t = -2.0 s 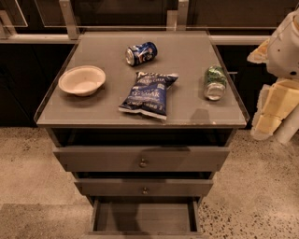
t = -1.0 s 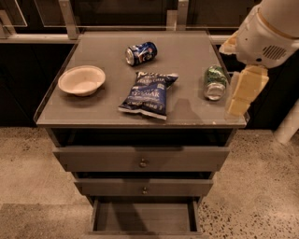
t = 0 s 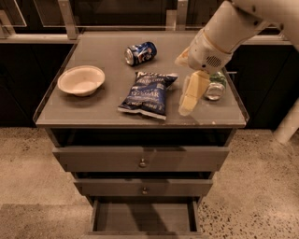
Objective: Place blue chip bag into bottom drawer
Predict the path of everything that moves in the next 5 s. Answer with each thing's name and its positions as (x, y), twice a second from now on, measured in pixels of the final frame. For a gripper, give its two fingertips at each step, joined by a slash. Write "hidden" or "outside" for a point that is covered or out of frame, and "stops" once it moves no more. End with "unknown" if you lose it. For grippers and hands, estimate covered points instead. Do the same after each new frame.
blue chip bag: (148, 95) (147, 95) (145, 94) (144, 95) (143, 95) (142, 94) (141, 93) (146, 98) (165, 113) (177, 128) (181, 141)
robot gripper: (184, 112)/(177, 62) (171, 117)/(164, 70) (161, 122)/(155, 76) (159, 120)/(154, 77) (155, 116)/(152, 80) (153, 110)/(151, 83) (152, 104)/(151, 84) (160, 105)/(158, 88) (180, 111)/(178, 100) (193, 125)/(190, 114) (197, 137)/(194, 126)

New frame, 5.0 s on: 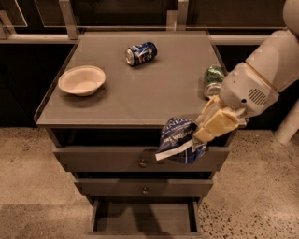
blue chip bag: (181, 141) (182, 145) (187, 166) (192, 192) (194, 211) (197, 212) (199, 214) (193, 221) (191, 221) (188, 222) (185, 221)
robot gripper: (197, 137)/(194, 126) (198, 142)/(195, 132) (203, 166)/(201, 156) (207, 195)/(207, 186) (209, 216)/(208, 208) (210, 217)/(211, 210) (209, 220)/(210, 214) (201, 226)/(202, 221) (199, 226)/(199, 221) (196, 226)/(196, 222) (192, 225)/(193, 221)

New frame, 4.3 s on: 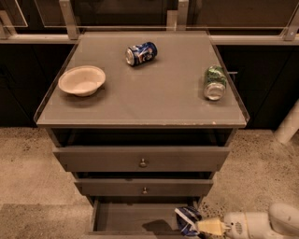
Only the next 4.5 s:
blue chip bag: (189, 222) (186, 221) (183, 221) (181, 220) (178, 219) (176, 218) (175, 218) (175, 218) (175, 219) (181, 217)
robot gripper: (197, 226)/(198, 222) (193, 225)/(194, 221) (190, 224)/(191, 221) (186, 223)/(187, 220) (181, 221)/(182, 218) (178, 219)/(179, 216) (177, 218)/(178, 216) (176, 218)/(177, 215) (175, 218)/(177, 215) (173, 217)/(178, 213)

